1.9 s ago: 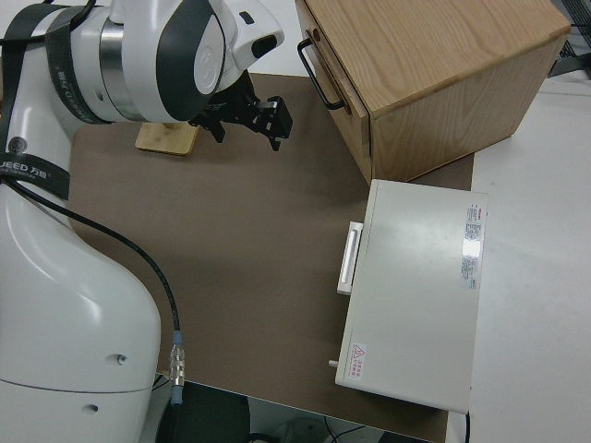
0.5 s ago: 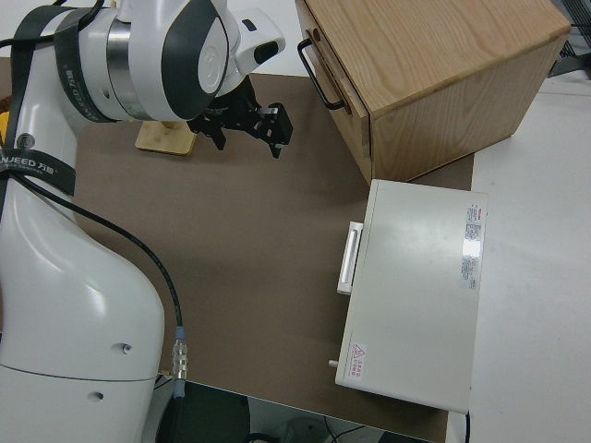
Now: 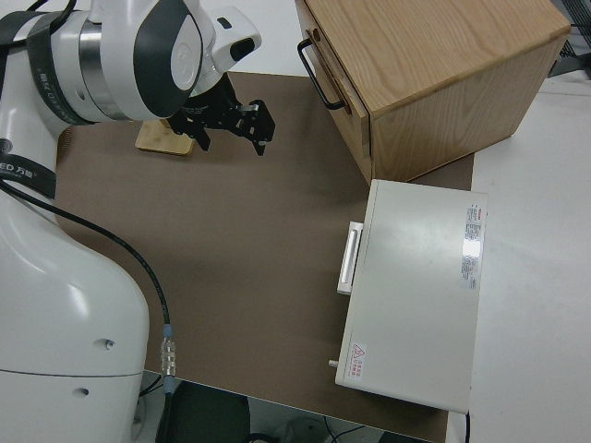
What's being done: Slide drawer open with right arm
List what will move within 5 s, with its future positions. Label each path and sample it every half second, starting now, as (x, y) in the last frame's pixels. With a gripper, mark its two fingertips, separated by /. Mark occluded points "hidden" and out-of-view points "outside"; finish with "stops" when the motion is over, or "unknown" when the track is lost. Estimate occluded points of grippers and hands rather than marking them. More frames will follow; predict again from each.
robot's right gripper: (263, 152)/(212, 147) (245, 141)/(198, 148) (235, 123)/(201, 141) (240, 106)/(219, 133) (234, 80)/(228, 114) (246, 68)/(251, 102) (281, 66)/(286, 97) (298, 62)/(305, 92) (312, 56)/(318, 86) (318, 63)/(320, 75) (317, 66)/(318, 72)

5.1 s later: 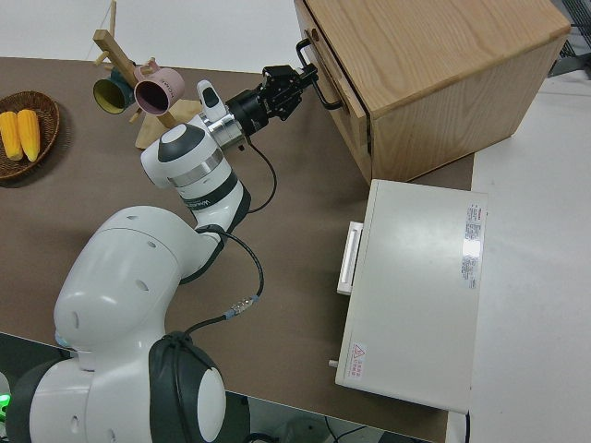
wooden drawer with black handle: (393, 57) (364, 69) (334, 81) (308, 92) (294, 98) (284, 103) (276, 106) stops
small green carton: hidden hidden hidden (281, 122) (266, 129) (256, 133) (249, 137) stops
robot's right gripper: (317, 66)/(318, 72) (296, 75)/(297, 81) (258, 93)/(260, 99) (229, 107)/(231, 112) (215, 114)/(217, 119) (207, 119)/(209, 123) (198, 123)/(200, 128) (195, 123)/(201, 133) (185, 121)/(200, 146) (167, 118)/(180, 142) (142, 129)/(139, 150)

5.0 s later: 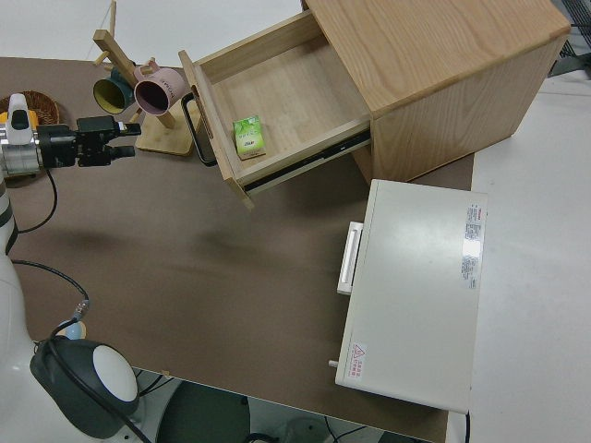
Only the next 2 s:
robot's right gripper: (142, 129)/(139, 150) (145, 138)/(122, 149) (171, 136)/(131, 135) (220, 142)/(172, 139) (262, 150)/(211, 144)

